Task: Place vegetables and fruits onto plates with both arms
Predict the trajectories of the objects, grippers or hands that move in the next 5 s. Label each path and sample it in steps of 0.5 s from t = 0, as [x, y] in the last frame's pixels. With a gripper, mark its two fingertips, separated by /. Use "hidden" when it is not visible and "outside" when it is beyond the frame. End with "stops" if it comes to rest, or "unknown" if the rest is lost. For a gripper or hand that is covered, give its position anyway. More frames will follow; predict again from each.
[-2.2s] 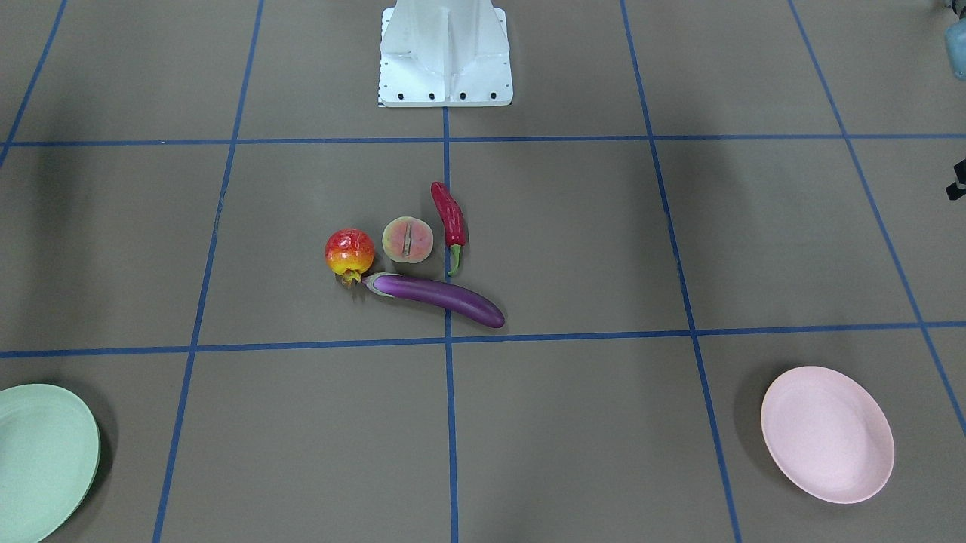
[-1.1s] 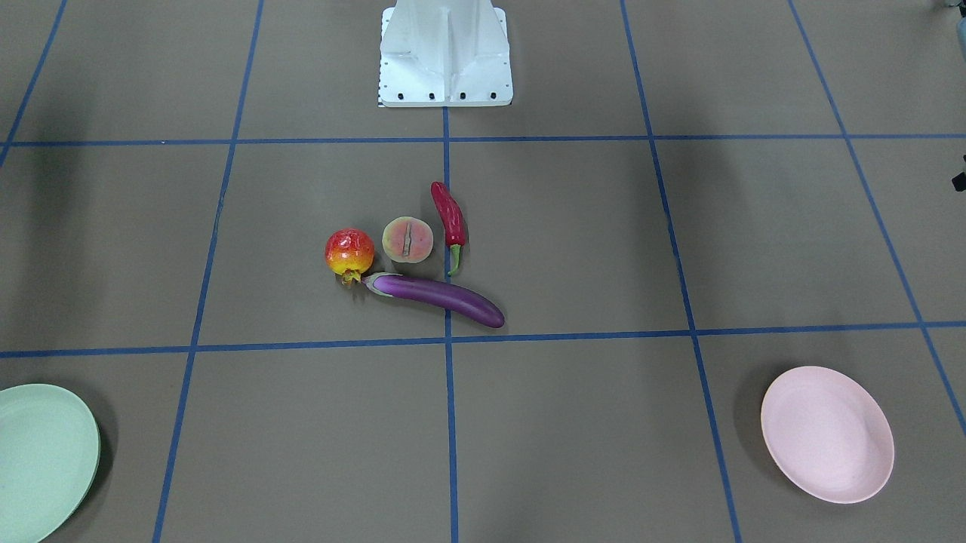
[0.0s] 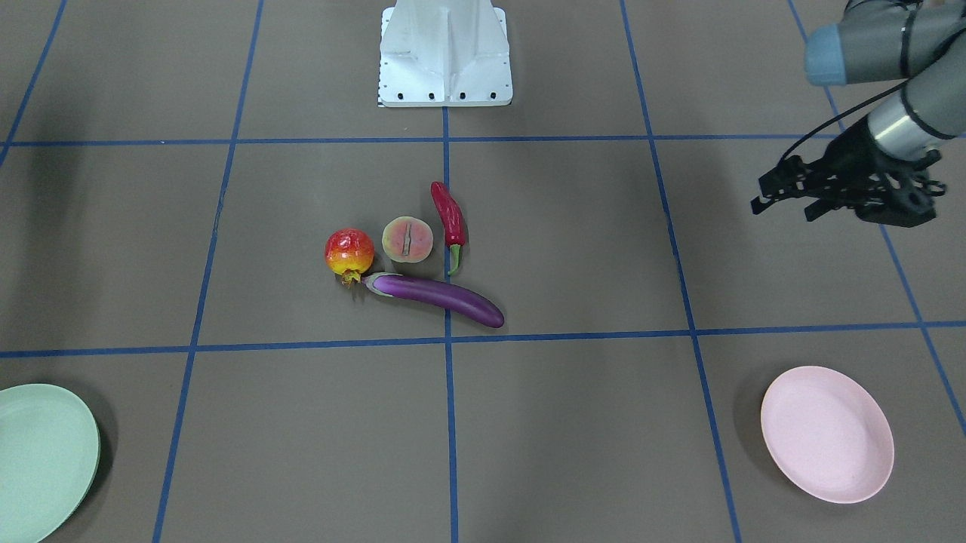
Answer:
red chili pepper: [450, 223] [450, 223] [450, 223] [450, 223] [450, 223] [450, 223] [451, 224] [557, 278] [662, 332] [744, 378] [790, 412]
robot's left gripper: [803, 218]/[754, 211] [623, 217]/[571, 211] [517, 202]/[465, 193] [493, 203]/[444, 195] [482, 213]/[432, 206] [475, 224]/[427, 219] [466, 229]/[434, 227] [520, 213]/[501, 212] [681, 285]/[661, 289] [780, 414]/[762, 422] [858, 442]/[840, 452]
robot's right gripper: outside outside outside [12, 236]/outside [40, 231]/outside [51, 230]/outside [50, 233]/outside [62, 243]/[5, 264] [178, 259]/[121, 271] [290, 228]/[235, 236] [321, 212]/[268, 218]

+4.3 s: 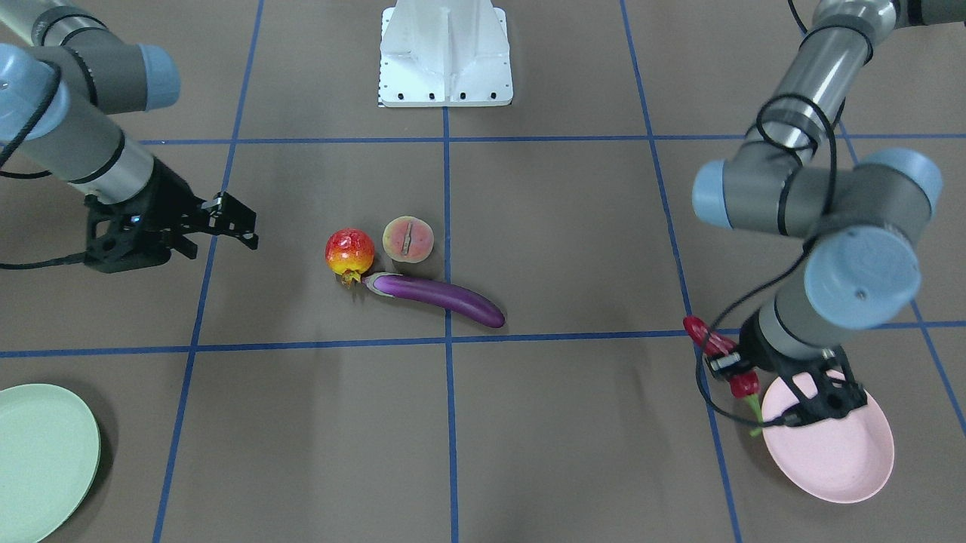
red chili pepper: [726, 365] [772, 399] [817, 432] [831, 441] stops
red-yellow pomegranate: [349, 253] [349, 253] [349, 253] [349, 253] [350, 254] [351, 255] [353, 257] [306, 283] [206, 341] [85, 414] [9, 463]
robot's left gripper: [743, 366]/[723, 372] [839, 439]/[821, 449] [872, 442]/[844, 457] [869, 439]/[815, 465] [850, 436]/[796, 461] [843, 436]/[788, 460] [837, 434]/[782, 458] [728, 398]/[678, 426] [552, 318]/[513, 354] [479, 280]/[442, 315] [469, 268]/[433, 303]
robot's right gripper: [254, 244]/[199, 253] [317, 213]/[264, 220] [329, 215]/[277, 220] [355, 220]/[304, 224] [377, 238]/[329, 242] [376, 250]/[329, 251] [372, 255]/[332, 255] [348, 268]/[310, 268] [232, 337]/[189, 334] [72, 441]/[22, 430] outside

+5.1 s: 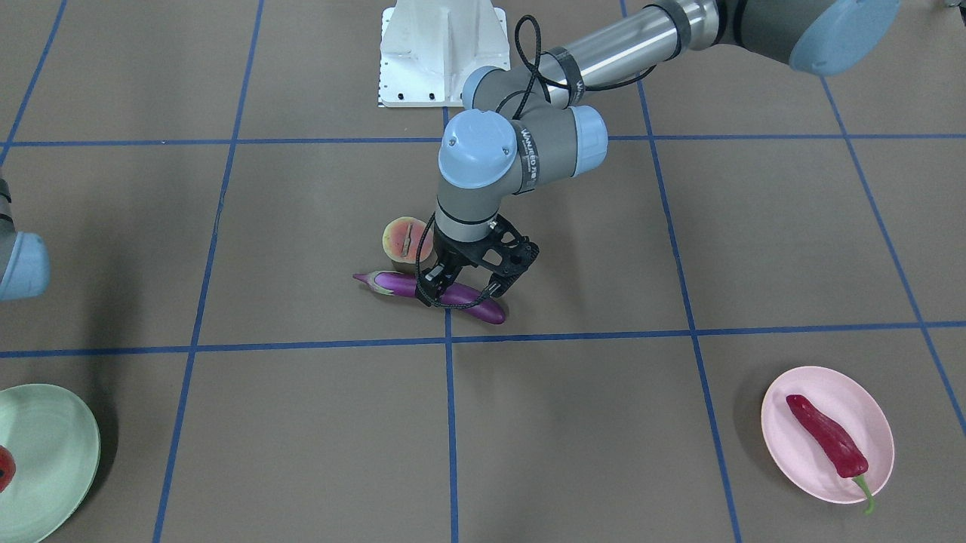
purple eggplant: [435, 294] [435, 294] [441, 297] [490, 323] [539, 348] [694, 394] [808, 434] [832, 452] [837, 451] stops
robot's left gripper: [469, 268]/[434, 304] [470, 276]/[440, 314] [463, 286]/[437, 319] [460, 305]/[446, 322] [544, 350]/[528, 367] [731, 409]/[709, 418] [839, 442]/[818, 452] [850, 463]/[827, 474] [855, 460]/[808, 482] [838, 459]/[786, 487] [824, 453]/[772, 482]
robot's right gripper: outside outside outside [10, 459]/outside [114, 382]/[62, 368] [227, 298]/[179, 292] [279, 257]/[232, 254] [292, 249]/[245, 247] [313, 241]/[266, 241] [372, 214]/[327, 212] [411, 204]/[367, 197]

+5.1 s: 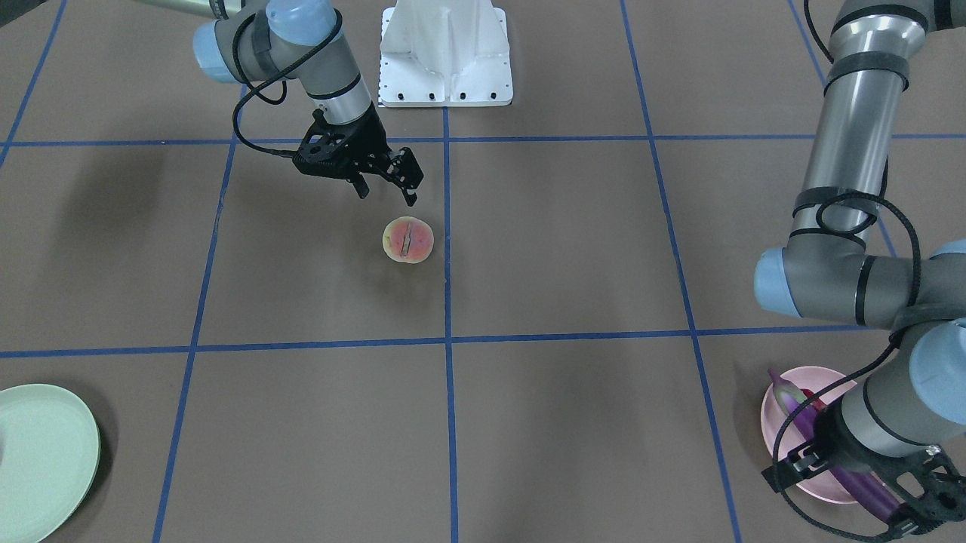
pink peach: [408, 240] [408, 240] [408, 240] [408, 241] [408, 244] [408, 248] [401, 262] [346, 300] [208, 377] [108, 421] [22, 455]
robot's left gripper: [822, 452]/[771, 480] [795, 441]/[746, 471] [786, 438]/[737, 468] [783, 438]/[735, 468] [776, 436]/[729, 467] [776, 434]/[729, 464] [773, 432]/[726, 462] [765, 428]/[717, 458] [769, 368]/[721, 387] [776, 305]/[726, 315] [800, 260]/[743, 268]
robot's right gripper: [412, 204]/[368, 197] [422, 209]/[378, 201] [428, 219]/[385, 210] [425, 228]/[382, 218] [425, 235]/[383, 224] [426, 242]/[390, 232] [416, 256]/[382, 246] [368, 295]/[331, 281] [236, 371]/[192, 355] [86, 438]/[35, 421] [29, 454]/outside

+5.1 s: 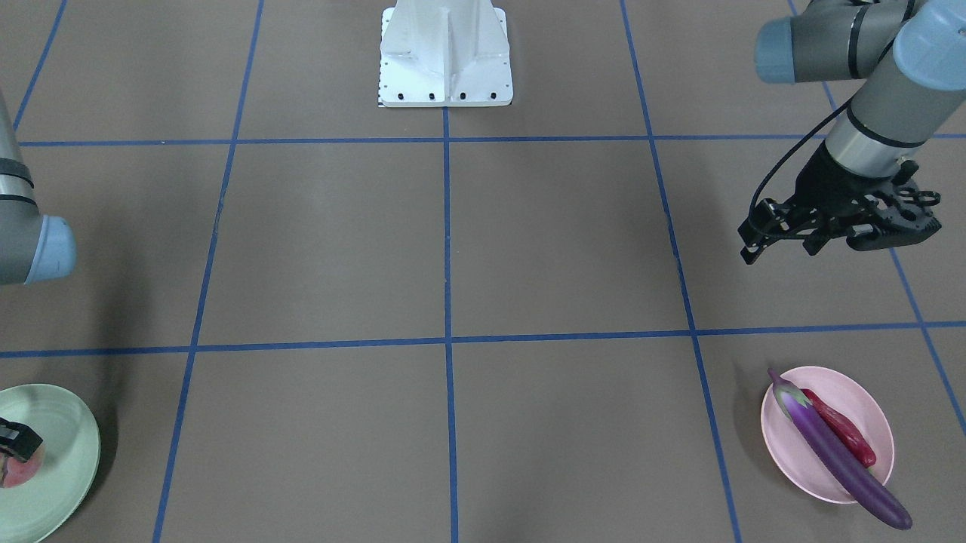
robot's left gripper: [803, 255]/[746, 263] [823, 212]/[764, 215] [845, 180]/[786, 175] [936, 186]/[873, 179] outside outside outside outside outside outside outside
robot's right gripper: [28, 454]/outside [25, 450]/outside outside outside outside outside outside stops

